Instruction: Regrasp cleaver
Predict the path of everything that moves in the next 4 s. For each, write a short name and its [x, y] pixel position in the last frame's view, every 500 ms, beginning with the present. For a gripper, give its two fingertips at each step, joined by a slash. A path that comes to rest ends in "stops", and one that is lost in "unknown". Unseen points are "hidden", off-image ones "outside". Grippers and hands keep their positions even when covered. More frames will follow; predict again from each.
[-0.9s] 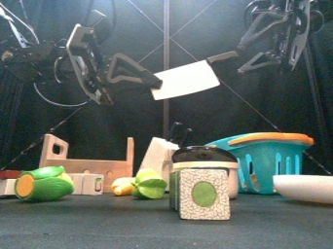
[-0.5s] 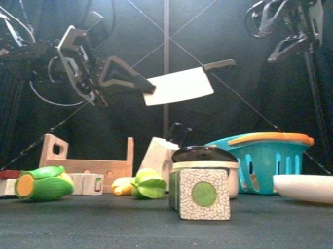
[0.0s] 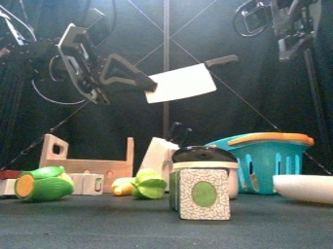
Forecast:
toy cleaver with white blade and dark handle: [186, 81] [186, 77] [186, 77] [186, 78] [185, 82] [189, 95] [185, 99] [179, 97] [180, 108]
left gripper: [157, 85]/[155, 90] [156, 82]/[154, 87] [156, 82]/[154, 87] [156, 82]/[154, 87] [156, 83]/[154, 88] [158, 96]/[156, 101] [155, 94]/[153, 100] [152, 89]/[149, 96] [154, 101]/[152, 107]
right gripper: [275, 33]/[280, 59] [245, 33]/[237, 54] [232, 44]/[223, 67] [229, 54]/[220, 66] [230, 65]/[223, 70] [237, 79]/[233, 82] [239, 87]/[235, 90] [236, 89]/[232, 92] [233, 99]/[229, 101]

